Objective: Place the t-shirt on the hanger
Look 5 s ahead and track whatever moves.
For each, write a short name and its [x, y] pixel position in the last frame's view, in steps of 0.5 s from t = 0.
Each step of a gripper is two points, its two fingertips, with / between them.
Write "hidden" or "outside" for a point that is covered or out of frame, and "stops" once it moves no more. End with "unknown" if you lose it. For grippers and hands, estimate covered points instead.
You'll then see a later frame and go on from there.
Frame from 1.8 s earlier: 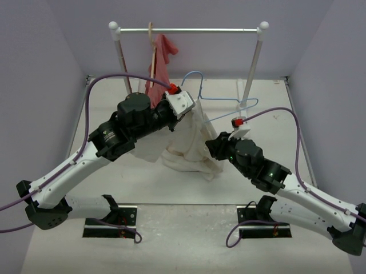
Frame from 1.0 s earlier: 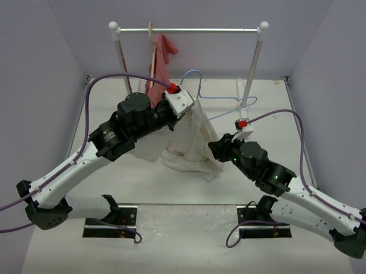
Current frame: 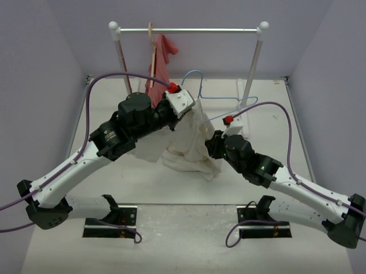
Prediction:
white t-shirt: [181, 143] [181, 143] [194, 138] [198, 142] [213, 140] [236, 146] [236, 148] [228, 152] [224, 151] [225, 151] [230, 151]
blue wire hanger: [205, 103] [205, 104] [206, 108] [205, 118] [215, 113] [237, 119] [237, 125] [229, 129] [223, 127] [225, 128] [236, 129]
robot's left gripper: [192, 106]/[192, 106] [193, 106]/[193, 107] [193, 109]/[193, 109] [190, 119]/[190, 119] [203, 110]/[204, 110] [226, 116]/[226, 116] [227, 122]/[227, 122] [219, 127]/[219, 127] [213, 125]/[213, 125] [215, 126]/[215, 127] [222, 126]/[222, 127]
robot's right gripper: [206, 142]/[210, 142] [214, 136]/[214, 136] [258, 121]/[258, 121] [264, 113]/[264, 113] [256, 115]/[256, 115] [244, 120]/[244, 120] [240, 128]/[249, 124] [251, 130]/[262, 124] [247, 131]/[259, 123] [231, 123]/[240, 115] [222, 109]/[227, 107]

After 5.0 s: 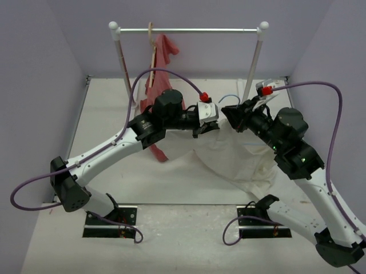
white t-shirt: [230, 151] [237, 153] [239, 154] [244, 156] [248, 154] [250, 155] [245, 154] [244, 156] [243, 159] [232, 156] [218, 150]
blue wire hanger: [237, 129] [253, 131] [259, 132] [268, 133] [276, 134] [280, 134] [270, 128] [257, 126] [257, 130] [242, 129] [220, 125]
robot's left gripper: [222, 126]/[222, 127] [216, 122]/[217, 127] [206, 123]/[208, 129] [192, 120]/[197, 129] [194, 123]/[194, 123] [184, 116]/[184, 116] [173, 94]/[190, 116] [227, 94]/[230, 117] [235, 127]/[235, 128] [222, 129]/[222, 129] [202, 124]/[202, 124]
robot's right gripper: [223, 108]/[226, 107] [241, 105]/[241, 105] [247, 108]/[247, 108] [261, 106]/[261, 106] [270, 105]/[270, 105] [276, 105]/[277, 105] [260, 99]/[260, 99] [248, 99]/[248, 99] [246, 104]/[247, 104] [236, 128]/[254, 114] [237, 144]/[253, 128]

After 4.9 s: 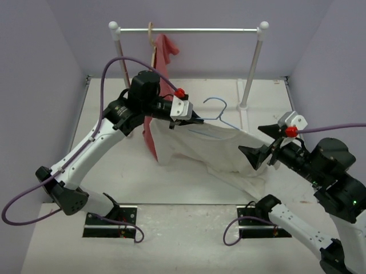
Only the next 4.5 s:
white t-shirt: [218, 151] [218, 150] [230, 140] [231, 134] [225, 126] [220, 125] [217, 127] stops
blue wire hanger: [220, 126] [218, 123] [242, 102] [242, 80] [232, 66] [225, 65] [220, 70] stops
robot's left gripper: [204, 122]/[204, 122] [206, 117]/[206, 117] [189, 66]/[204, 88] [113, 72]/[138, 78] [122, 125]/[144, 131] [117, 138]/[137, 145] [118, 140]/[139, 146] [118, 140]/[139, 146] [107, 141]/[129, 139] [87, 141]/[111, 134]
robot's right gripper: [239, 145]/[258, 127] [234, 152]/[239, 144] [250, 136]/[250, 136] [248, 101]/[249, 101] [230, 90]/[230, 90] [220, 79]/[220, 79] [213, 89]/[215, 89] [211, 92]/[233, 96] [247, 126]/[269, 128] [275, 143]/[299, 148]

